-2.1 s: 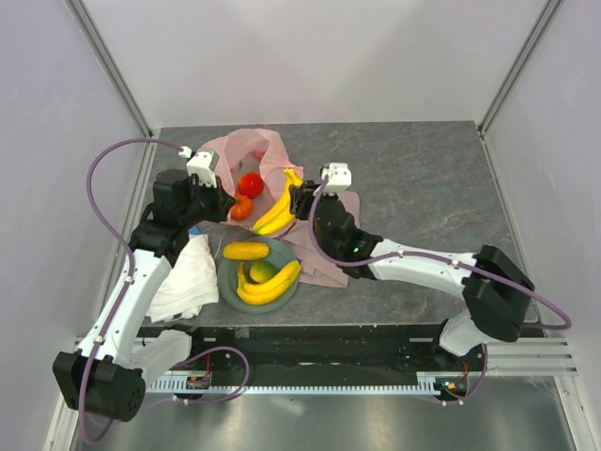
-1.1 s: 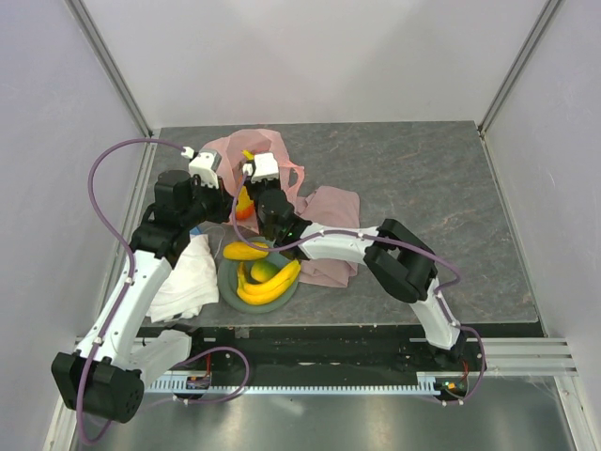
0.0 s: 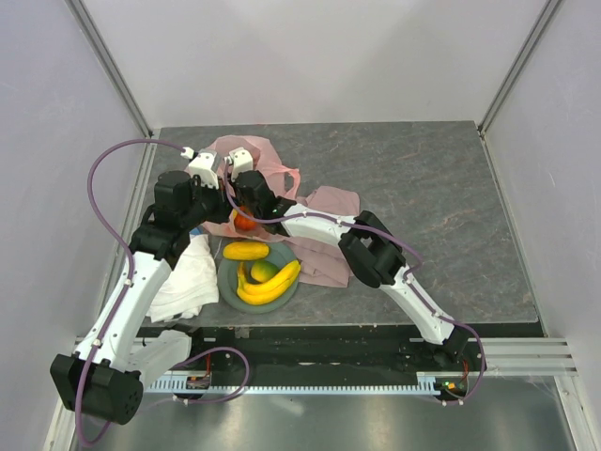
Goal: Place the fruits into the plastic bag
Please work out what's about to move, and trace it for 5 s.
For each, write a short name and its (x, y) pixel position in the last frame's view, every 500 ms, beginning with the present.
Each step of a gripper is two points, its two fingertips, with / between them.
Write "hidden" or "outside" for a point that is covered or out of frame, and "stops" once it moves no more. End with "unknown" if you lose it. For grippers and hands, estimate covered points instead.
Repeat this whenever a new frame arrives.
pink plastic bag: (250, 187) (251, 186) (246, 185) (247, 187) (247, 188) (247, 188) (247, 188) (246, 186) (232, 160) (225, 159) (226, 168)
small orange pumpkin: (245, 219) (247, 218) (247, 215) (247, 215) (247, 215) (247, 215) (247, 215) (247, 215) (247, 198) hidden hidden
robot's left gripper: (237, 200)/(237, 200) (237, 200)/(237, 200) (226, 195)/(226, 195) (226, 197)/(226, 197) (227, 198)/(227, 198) (227, 198)/(227, 198) (227, 198)/(227, 198) (228, 198)/(228, 198) (205, 165)/(205, 165) (178, 132)/(178, 132) (195, 168)/(195, 168)
robot's right gripper: (225, 188)/(235, 183) (223, 198)/(244, 187) (244, 198)/(268, 185) (296, 194)/(317, 191) (293, 195)/(308, 194) (303, 198)/(318, 198) (298, 186)/(310, 186) (288, 186)/(295, 187) (276, 142)/(276, 142) (276, 112)/(276, 112) (271, 136)/(285, 134)

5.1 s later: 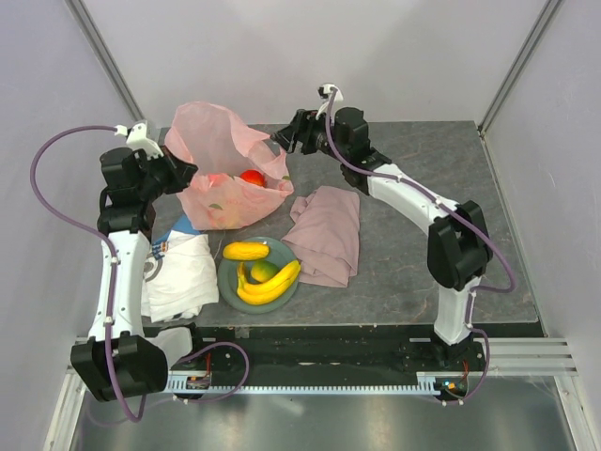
green-yellow mango: (264, 272) (264, 272) hidden hidden hidden hidden hidden hidden (260, 197) (234, 157) (237, 162)
robot's right gripper: (272, 136)/(291, 133) (273, 168)/(297, 156) (252, 261)/(272, 243) (247, 271)/(266, 254) (252, 275)/(271, 258) (255, 276)/(273, 260) (256, 273)/(272, 260) (257, 266)/(274, 253) (260, 204)/(277, 195) (219, 150)/(235, 143) (232, 170)/(250, 163)

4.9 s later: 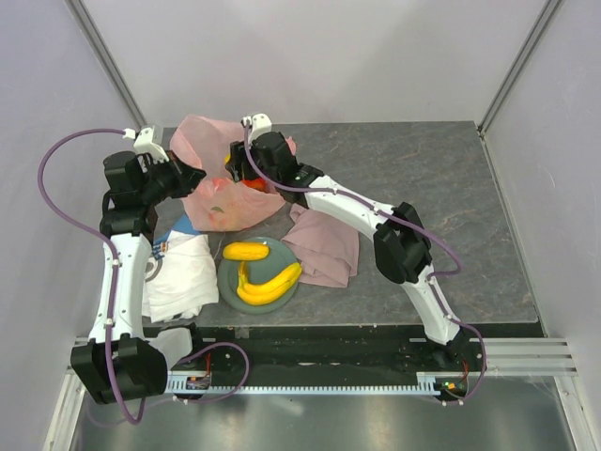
pink plastic bag: (231, 175) (240, 183) stops
green-yellow mango: (237, 162) hidden (262, 212) (264, 218) (265, 216) hidden hidden (265, 216) stops
robot's right gripper: (228, 166)/(245, 159) (244, 198)/(261, 189) (244, 208)/(266, 195) (242, 207)/(265, 195) (243, 182)/(261, 175) (231, 242)/(244, 220) (256, 287)/(266, 257) (264, 303)/(268, 273) (266, 303)/(267, 274) (264, 301)/(263, 284) (263, 303)/(263, 286)

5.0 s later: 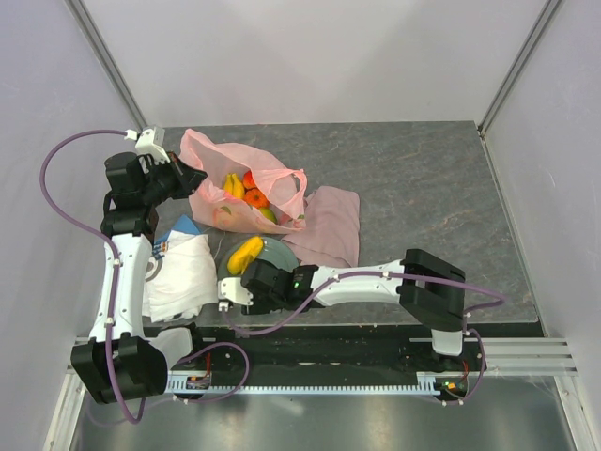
pink plastic bag: (243, 185) (243, 185) (243, 185) (243, 184) (245, 183) (250, 182) (256, 179) stops
yellow banana bunch: hidden (265, 236) (247, 207) (240, 185) (254, 186) hidden hidden hidden hidden (285, 192) (285, 192)
robot's right gripper: (264, 303)/(263, 286) (265, 264)/(270, 247) (243, 221)/(248, 208) (233, 190)/(237, 182) (245, 169)/(256, 164) (242, 186)/(256, 180) (270, 178)/(284, 174) (265, 180)/(290, 173) (265, 186)/(289, 177) (269, 172)/(296, 162) (241, 249)/(252, 222)

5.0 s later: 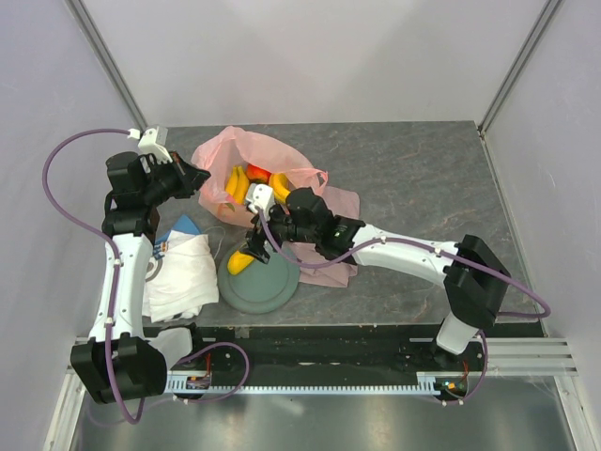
yellow oblong fruit: (245, 255) (245, 255) (245, 255) (244, 255) (245, 250) (249, 241) (260, 224) (256, 190) (258, 191) (259, 204) (257, 212)
robot's right gripper: (241, 249)/(252, 222) (241, 279)/(240, 251) (239, 275)/(236, 247) (242, 270)/(239, 246) (246, 270)/(244, 254) (244, 262)/(244, 245) (265, 242)/(269, 225) (253, 198)/(262, 185) (246, 188)/(257, 179) (245, 204)/(257, 197) (241, 219)/(252, 211)

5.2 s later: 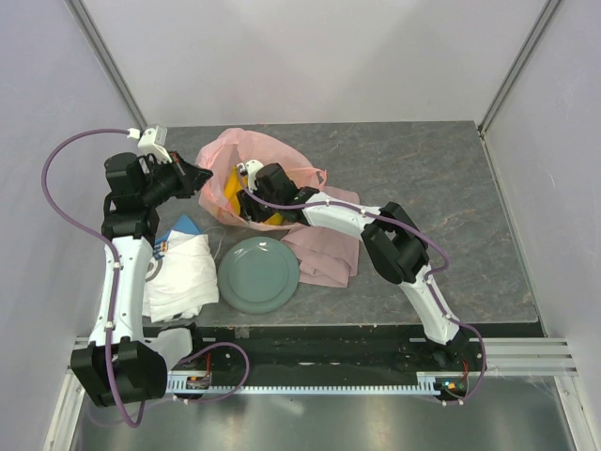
pink plastic bag: (257, 179) (257, 180) (257, 180) (257, 180) (258, 178) (261, 171) (257, 164) (254, 162) (249, 153) (251, 162) (252, 165)
yellow banana bunch: (234, 189) (234, 189) (236, 187) (236, 187) (237, 186) (240, 184) hidden hidden hidden hidden (247, 176)
yellow banana bunch: hidden hidden (284, 192) (283, 192) (283, 186) (285, 177) hidden hidden hidden (280, 166) (283, 171)
small orange pumpkin: hidden hidden (256, 196) (256, 196) (258, 195) (260, 194) hidden hidden hidden hidden (268, 187)
green-yellow mango: (272, 215) (274, 213) (274, 211) (274, 210) (276, 206) (279, 199) hidden hidden hidden hidden (300, 163)
robot's left gripper: (211, 171)/(211, 171) (211, 171)/(211, 171) (211, 171)/(211, 171) (211, 171)/(211, 171) (210, 171)/(210, 171) (188, 131)/(188, 131) (187, 130)/(187, 130) (177, 114)/(177, 114) (175, 116)/(175, 116) (169, 126)/(187, 119) (158, 131)/(182, 125)
robot's right gripper: (242, 220)/(253, 211) (237, 219)/(253, 208) (259, 192)/(277, 179) (310, 176)/(332, 169) (326, 179)/(326, 179) (324, 71)/(324, 71) (306, 100)/(306, 100) (307, 68)/(307, 68) (306, 80)/(307, 80) (292, 104)/(313, 97) (293, 121)/(314, 109)

